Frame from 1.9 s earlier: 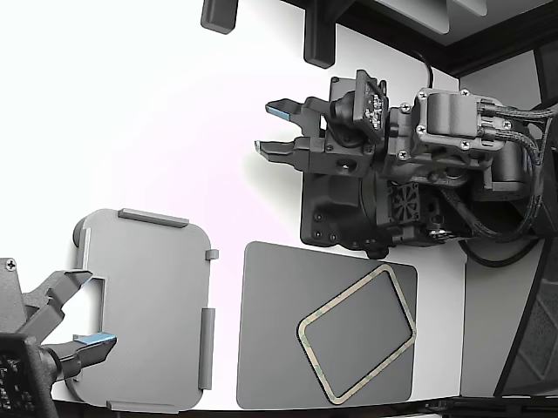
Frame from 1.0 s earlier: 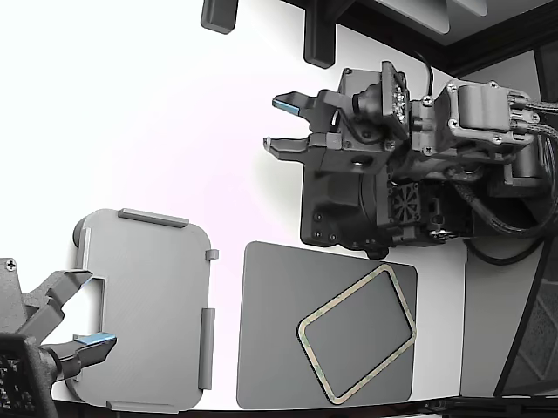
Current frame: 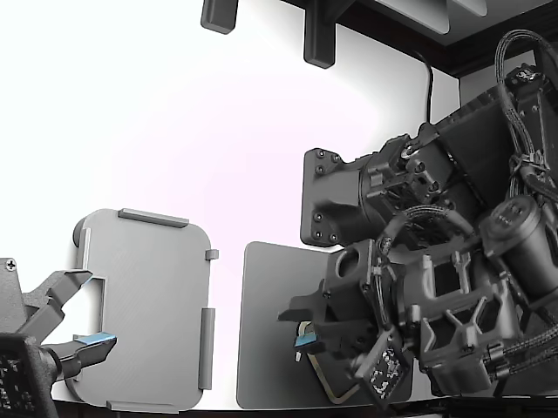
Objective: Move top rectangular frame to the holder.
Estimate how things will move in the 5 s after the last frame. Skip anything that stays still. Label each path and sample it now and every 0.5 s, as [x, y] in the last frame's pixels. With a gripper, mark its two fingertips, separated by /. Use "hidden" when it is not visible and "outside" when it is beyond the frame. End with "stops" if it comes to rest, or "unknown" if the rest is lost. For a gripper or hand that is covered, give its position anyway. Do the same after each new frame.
rectangular frame with tan adhesive backing: [358, 334] [358, 334] [358, 334] [358, 334] [358, 334] [358, 334] [358, 334] [358, 333] [358, 330] [361, 348] [358, 392]
right gripper: [278, 317]/[295, 347] [317, 368]/[331, 396] [329, 388]/[341, 408] [323, 388]/[335, 396] [317, 386]/[331, 384] [315, 384]/[330, 378] [315, 387]/[330, 379] [316, 387]/[329, 379] [319, 384]/[327, 380] [321, 394]/[327, 390] [317, 399]/[322, 401]

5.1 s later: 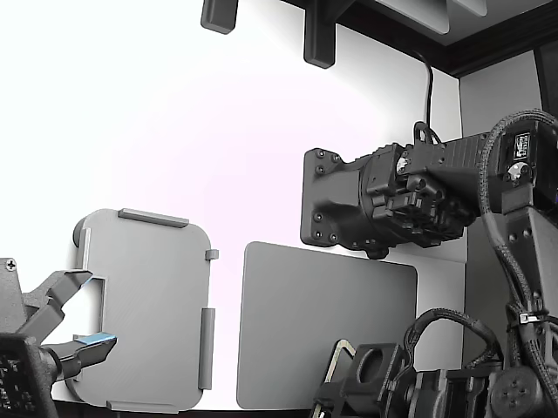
rectangular frame with tan adhesive backing: [357, 401] [293, 380] [229, 358] [171, 337] [157, 324] [156, 318] [151, 312] stops
right gripper: [316, 400]/[321, 403] [266, 345]/[269, 345] [217, 290]/[218, 288] [171, 244]/[171, 239] [157, 235]/[157, 230] [156, 230]/[156, 225] [151, 226]/[151, 221] stops

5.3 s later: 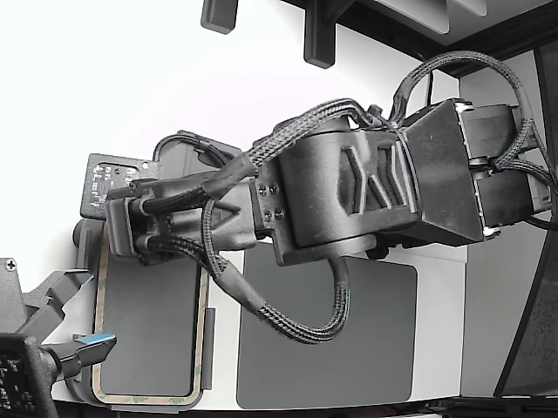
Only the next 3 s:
right gripper: [151, 226]/[151, 221] [150, 227]/[150, 222] [150, 227]/[150, 222] [146, 234]/[147, 218] [183, 182]/[178, 183] [219, 129]/[208, 149] [255, 77]/[239, 115]

